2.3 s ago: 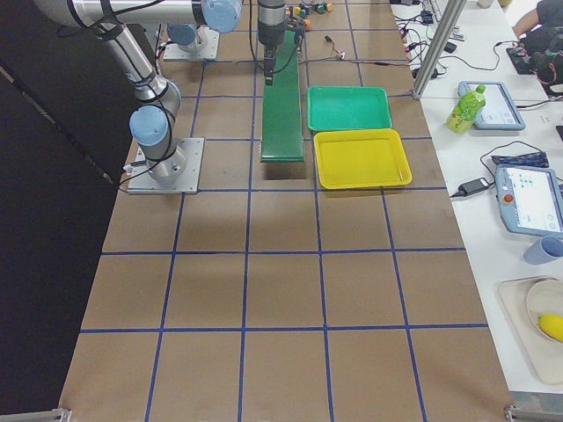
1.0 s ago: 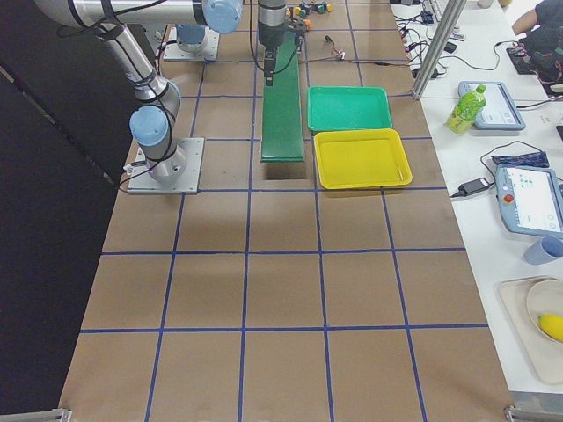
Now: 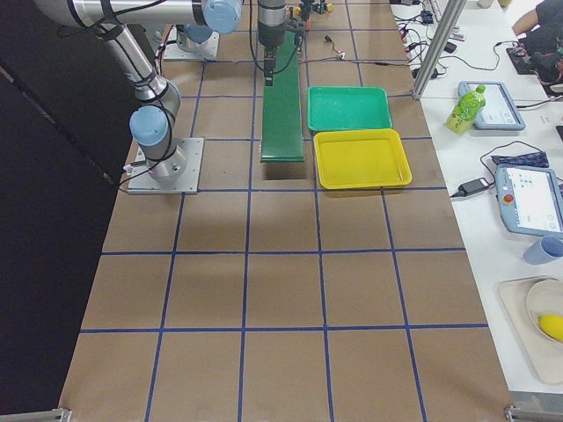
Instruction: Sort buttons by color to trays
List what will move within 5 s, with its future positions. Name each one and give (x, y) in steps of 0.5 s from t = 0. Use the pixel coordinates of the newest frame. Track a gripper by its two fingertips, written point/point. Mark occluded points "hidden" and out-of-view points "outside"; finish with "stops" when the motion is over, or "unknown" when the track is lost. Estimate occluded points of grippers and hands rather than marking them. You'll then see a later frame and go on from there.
plain orange cylinder: (303, 22) (301, 20) hidden hidden hidden (283, 41) (283, 44) (282, 46) (282, 48) stops
robot's left gripper: (308, 22)/(305, 30) (307, 24)/(306, 29) (305, 14)/(302, 19) (291, 26)/(284, 29) (287, 33)/(277, 35) (292, 26)/(276, 31) (295, 2)/(284, 9) (288, 5)/(282, 11) (286, 15)/(280, 20) (286, 16)/(283, 20) (292, 9)/(286, 12)

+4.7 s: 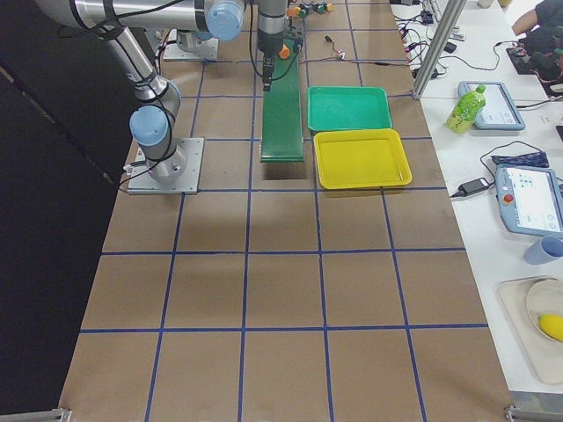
plain orange cylinder: (282, 51) (282, 53) (282, 55) (281, 57) (281, 59) (281, 61) (281, 63) (281, 66) (281, 69) (281, 71) (281, 74)
orange cylinder with white print: (294, 11) hidden hidden hidden (285, 42) (284, 44) (282, 46) (282, 48) (281, 51) stops
robot's left gripper: (288, 15)/(284, 18) (294, 10)/(286, 12) (289, 27)/(280, 28) (285, 33)/(275, 35) (297, 14)/(281, 19) outside/(289, 4) outside/(299, 6) outside outside/(328, 5) (330, 2)/(327, 11) (329, 3)/(326, 11)

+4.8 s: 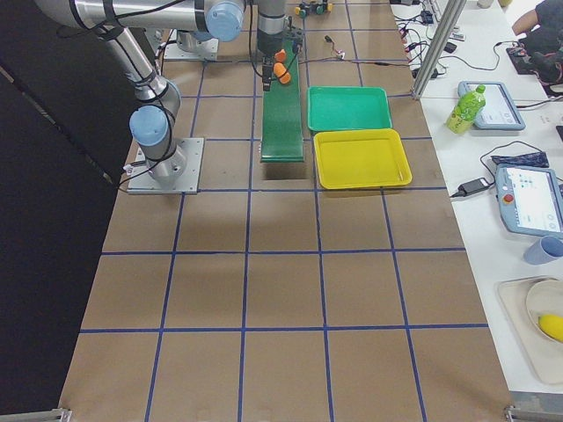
plain orange cylinder: (281, 73) (281, 76) (281, 79) (281, 81) (281, 85) (281, 87) (281, 90) (281, 93) (281, 96) (281, 99) (281, 102)
orange cylinder with white print: (280, 54) (280, 56) (280, 58) (280, 60) (279, 62) (279, 64) (279, 67) (279, 69) (279, 72) (279, 75) (279, 77)
yellow push button: (304, 11) (304, 11) (304, 11) (303, 10) (300, 9) (299, 9) hidden hidden (281, 44) (281, 46) (281, 49)
robot's left gripper: (329, 2)/(327, 10) (329, 5)/(326, 12) (328, 7)/(326, 11) (330, 0)/(327, 3) (311, 5)/(307, 7) (286, 18)/(285, 21) (282, 36)/(282, 41) (284, 29)/(286, 40) (304, 8)/(306, 17) (318, 3)/(316, 11) (322, 7)/(315, 14)

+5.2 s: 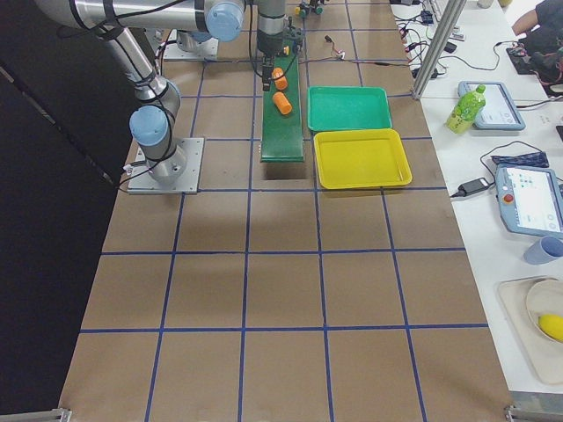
plain orange cylinder: (281, 103) (282, 106) (282, 108) (282, 111) (282, 114) (283, 117) (283, 120) (284, 123) (284, 126) (284, 129) (284, 131)
orange cylinder with white print: (279, 78) (279, 81) (279, 84) (279, 86) (279, 89) (279, 92) (279, 94) (279, 97) (279, 100) (279, 102) (280, 104)
yellow push button: (281, 50) (281, 52) (281, 55) (281, 57) (281, 59) (281, 62) (281, 64) (281, 67) (281, 70) stops
green push button: (316, 8) (315, 7) (315, 7) (307, 11) (298, 16) hidden hidden hidden (281, 48) stops
robot's left gripper: (323, 7)/(315, 14) (322, 9)/(314, 15) (321, 11)/(317, 14) (324, 6)/(321, 9) (304, 16)/(304, 19) (283, 34)/(284, 38) (285, 39)/(286, 45) (293, 19)/(296, 29) (302, 2)/(302, 10) outside/(309, 7) (314, 2)/(310, 10)
robot's right gripper: (269, 74)/(266, 90) (269, 74)/(266, 90) (269, 74)/(266, 90) (269, 74)/(266, 90) (269, 74)/(266, 90) (269, 73)/(266, 90) (268, 72)/(266, 88) (267, 71)/(264, 88) (257, 66)/(254, 83) stops

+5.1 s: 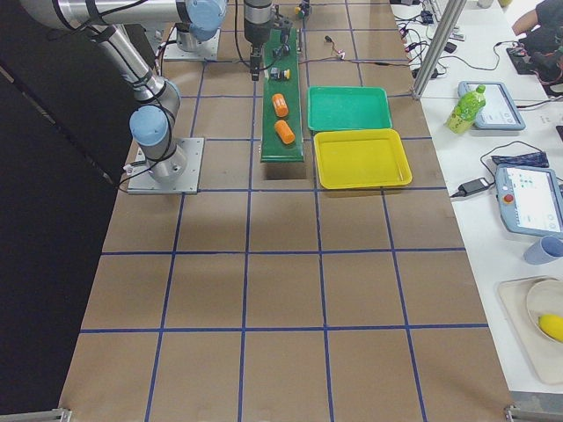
plain orange cylinder: (284, 132) (285, 134) (286, 137) (288, 140) (289, 143) (290, 146) (291, 150) (295, 166) (299, 183) (302, 195) (302, 195)
orange cylinder with white print: (280, 105) (280, 108) (280, 110) (280, 113) (280, 116) (280, 119) (280, 122) (280, 126) (280, 129) (280, 133) (280, 136)
yellow push button: (280, 74) (280, 76) (280, 79) (280, 81) (280, 84) (281, 87) (281, 90) (281, 92) (281, 95) (281, 97) (281, 101)
robot's left gripper: (314, 2)/(309, 10) (311, 7)/(303, 13) (311, 9)/(302, 15) (312, 8)/(303, 14) (312, 8)/(303, 13) (312, 9)/(303, 14) (311, 12)/(303, 17) (313, 8)/(307, 13) (304, 4)/(303, 11) (288, 24)/(289, 32) (286, 34)/(287, 44)
robot's right gripper: (258, 62)/(255, 79) (257, 62)/(254, 80) (256, 66)/(252, 84) (256, 67)/(253, 85) (265, 70)/(262, 88) (277, 75)/(275, 92) (285, 75)/(282, 91) (287, 75)/(283, 91) (288, 78)/(284, 94) (285, 83)/(281, 99) (284, 92)/(280, 107)

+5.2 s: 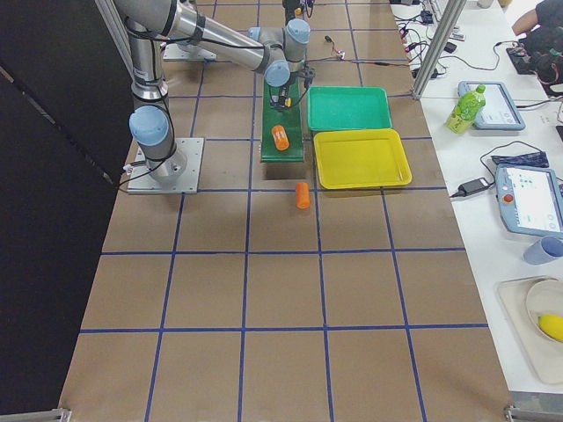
plain orange cylinder: (302, 195) (302, 195) (302, 195) (302, 195) (302, 195) (303, 195) (311, 196) (317, 197) stops
orange cylinder with white print: (280, 138) (280, 141) (280, 144) (280, 148) (280, 154) (284, 176) (286, 185) (287, 193) stops
yellow push button: (281, 102) (285, 92) (309, 108) (332, 127) (335, 145) (337, 155) stops
robot's left gripper: (289, 28)/(291, 38) (300, 1)/(301, 10) outside/(302, 4) outside/(303, 8) (310, 3)/(303, 11) (310, 6)/(302, 14) (308, 7)/(300, 15) (306, 7)/(300, 13) (301, 4)/(298, 10) (284, 23)/(285, 31) (283, 35)/(285, 43)
robot's right gripper: (283, 96)/(280, 108) (286, 95)/(284, 102) (313, 103)/(310, 110) (335, 130)/(333, 138) (341, 143)/(339, 151) (341, 138)/(338, 156) (332, 122)/(328, 140) (303, 84)/(301, 102) (282, 84)/(280, 102) (280, 86)/(278, 104) (280, 91)/(280, 108)

